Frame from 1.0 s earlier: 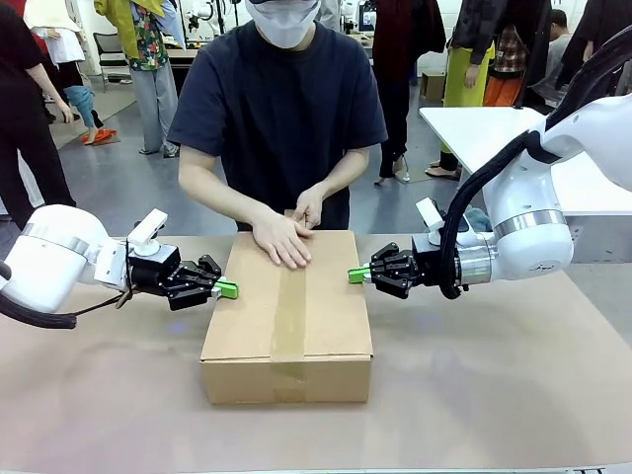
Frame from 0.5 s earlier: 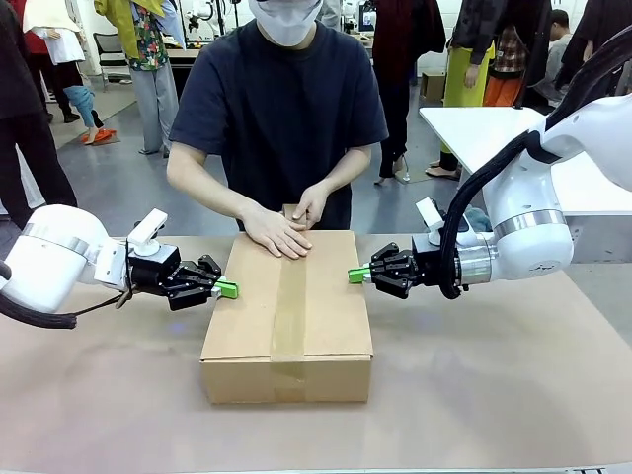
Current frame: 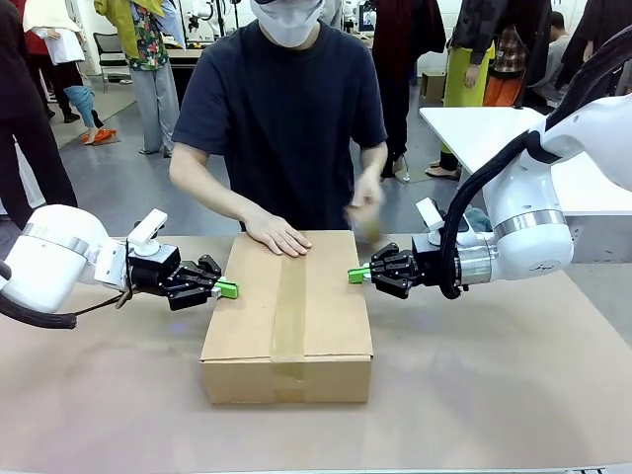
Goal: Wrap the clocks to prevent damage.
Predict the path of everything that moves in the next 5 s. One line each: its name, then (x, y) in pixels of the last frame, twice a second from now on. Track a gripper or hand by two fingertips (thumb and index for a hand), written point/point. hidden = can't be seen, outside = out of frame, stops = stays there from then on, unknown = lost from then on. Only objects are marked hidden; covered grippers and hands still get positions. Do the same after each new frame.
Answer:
cardboard box: (289, 314) (289, 314) (289, 314) (289, 314) (289, 314) (289, 314) (290, 313) (290, 312) (290, 303) (306, 256) (364, 202)
brown tape roll: (364, 225) hidden hidden hidden hidden (504, 255) stops
hand on the left: (293, 231)/(311, 246) (288, 221)/(304, 230) (283, 211)/(296, 214) (265, 214)/(271, 217) (236, 239)/(233, 251) (238, 239)/(235, 251) (236, 235)/(233, 251) (233, 230)/(230, 251) (233, 220)/(229, 244) (252, 187)/(244, 211) (296, 156)/(298, 181)
hand on the right: (352, 211)/(363, 223) (359, 220)/(372, 231) (367, 230)/(380, 239) (367, 236)/(377, 246) (355, 235)/(362, 246) (354, 233)/(363, 246) (352, 229)/(362, 247) (352, 225)/(362, 249) (350, 218)/(361, 245) (350, 189)/(363, 211) (372, 153)/(383, 165)
robot's left gripper: (238, 293)/(238, 293) (238, 293)/(238, 293) (238, 293)/(238, 293) (238, 293)/(238, 293) (238, 293)/(238, 293) (231, 271)/(231, 271) (171, 235)/(171, 234) (107, 188)/(107, 188) (119, 196)/(119, 196) stops
robot's right gripper: (349, 275)/(349, 276) (349, 275)/(349, 276) (349, 275)/(349, 276) (349, 275)/(349, 276) (349, 275)/(349, 276) (355, 255)/(355, 255) (419, 203)/(419, 204) (469, 183)/(469, 184) stops

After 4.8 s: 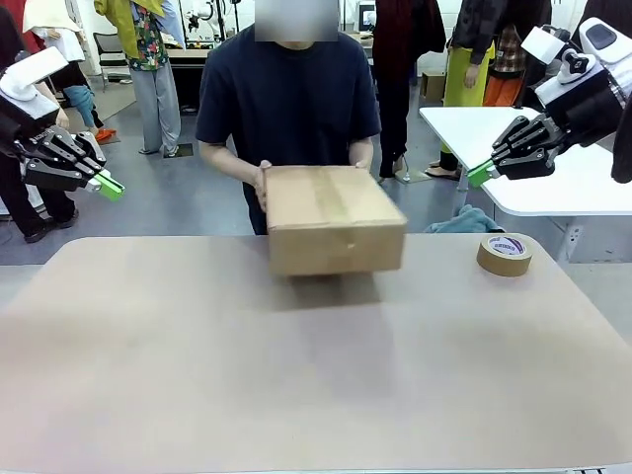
cardboard box: (331, 220) (413, 176) (453, 154) (496, 144) (534, 152) (549, 157) (554, 157) stops
hand on the left: (268, 164)/(265, 191) (338, 145)/(349, 167) (401, 140)/(419, 155) (457, 139)/(478, 149) (495, 147)/(514, 157) (512, 155)/(533, 168) (516, 155)/(538, 169) stops
hand on the right: (358, 165)/(370, 184) (391, 134)/(402, 137) (409, 123)/(420, 127) (435, 118)/(446, 123) (467, 124)/(479, 131) (486, 130)/(497, 138) (490, 131)/(502, 138) stops
robot's left gripper: (119, 196)/(119, 196) (119, 196)/(119, 196) (104, 204)/(127, 184) (105, 202)/(125, 185) (86, 201)/(123, 172) (84, 195)/(121, 167) (83, 196)/(120, 167) (72, 162)/(99, 141) (70, 142)/(82, 131) (78, 170)/(95, 154) (69, 169)/(95, 150)
robot's right gripper: (470, 181)/(470, 181) (470, 181)/(470, 181) (472, 171)/(477, 191) (474, 175)/(477, 192) (478, 163)/(485, 191) (477, 166)/(487, 194) (480, 165)/(492, 191) (506, 142)/(508, 163) (538, 159)/(533, 174) (546, 155)/(539, 170) (548, 154)/(541, 170)

